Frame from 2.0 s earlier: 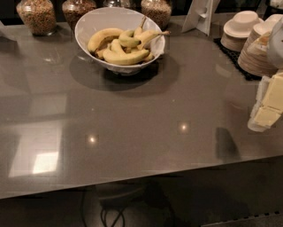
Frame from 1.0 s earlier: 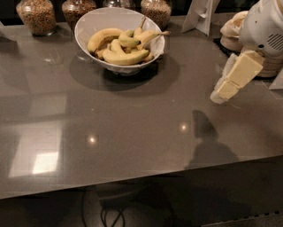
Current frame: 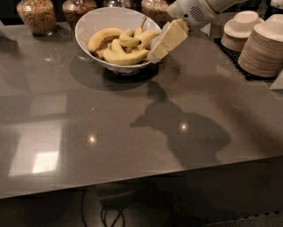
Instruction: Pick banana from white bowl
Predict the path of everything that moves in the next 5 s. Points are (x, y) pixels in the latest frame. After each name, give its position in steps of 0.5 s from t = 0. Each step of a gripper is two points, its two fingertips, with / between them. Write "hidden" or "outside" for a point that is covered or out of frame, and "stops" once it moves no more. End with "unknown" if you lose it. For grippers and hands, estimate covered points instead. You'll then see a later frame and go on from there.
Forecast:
robot gripper: (153, 61)/(149, 56) (120, 53)/(117, 47) (117, 55)/(115, 48) (112, 54)/(111, 45) (107, 41)/(110, 35) (112, 34)/(115, 30) (117, 35)/(120, 31) (121, 39)/(124, 33) (122, 43)/(126, 36) (121, 45)/(126, 38) (122, 47)/(126, 39)

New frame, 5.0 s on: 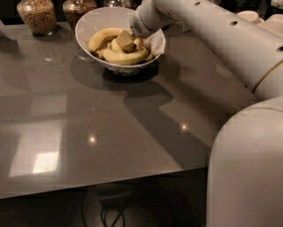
robot gripper: (122, 47)/(126, 39) (122, 48)/(126, 40) (122, 48)/(126, 41) (122, 50)/(126, 42) (121, 54)/(124, 44) (119, 55)/(123, 45) (121, 55)/(124, 45) (121, 49)/(124, 41) (122, 44)/(125, 37) (123, 46)/(126, 39) (124, 50)/(126, 41)

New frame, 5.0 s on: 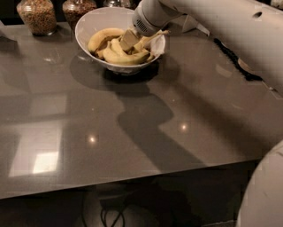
greenish-yellow banana: (127, 43) (128, 44) (128, 44) (128, 45) (128, 45) (128, 45) (127, 43) (122, 34) (118, 29) (117, 40) (118, 52)
robot gripper: (124, 50)/(126, 41) (124, 50)/(127, 42) (124, 50)/(127, 43) (124, 51)/(127, 43) (124, 51)/(127, 44) (125, 50)/(126, 43) (123, 47)/(125, 39) (115, 36)/(119, 29) (111, 30)/(115, 22) (114, 41)/(116, 31) (118, 56)/(118, 43)

